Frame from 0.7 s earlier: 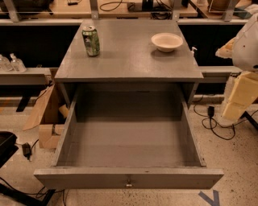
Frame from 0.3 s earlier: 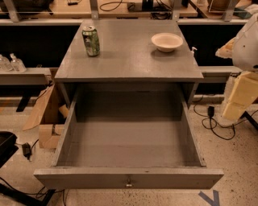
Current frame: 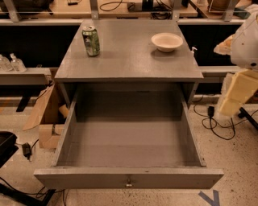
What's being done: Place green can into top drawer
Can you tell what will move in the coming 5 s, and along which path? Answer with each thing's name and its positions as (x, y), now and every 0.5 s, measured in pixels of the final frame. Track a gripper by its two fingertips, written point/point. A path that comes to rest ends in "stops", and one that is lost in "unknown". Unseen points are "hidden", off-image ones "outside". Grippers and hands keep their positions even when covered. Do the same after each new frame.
green soda can: (91, 41) (91, 41) (91, 41) (91, 41) (91, 41) (91, 41) (91, 41) (91, 41) (91, 41) (90, 41) (86, 42)
robot gripper with yellow fingers: (221, 117)/(214, 50) (193, 80)/(194, 17) (160, 51)/(167, 3) (137, 35)/(147, 0) (127, 39)/(138, 1) (112, 44)/(126, 4) (101, 44)/(114, 11) (89, 45)/(102, 18) (81, 46)/(92, 24) (78, 46)/(85, 31) (78, 44)/(82, 35)

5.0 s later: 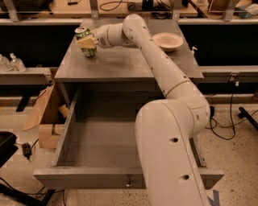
green soda can: (86, 42) (85, 37) (92, 34) (102, 48) (106, 61) (107, 75) (104, 94) (104, 109) (101, 119) (98, 126) (97, 126)
robot gripper with yellow fingers: (78, 44)/(82, 35) (78, 41)/(81, 30) (84, 39)/(87, 26) (95, 54)/(97, 39) (99, 66)/(101, 50) (99, 79)/(101, 64) (97, 99)/(100, 85) (97, 114)/(101, 100) (94, 125)/(98, 111) (92, 132)/(96, 117) (91, 132)/(95, 117)

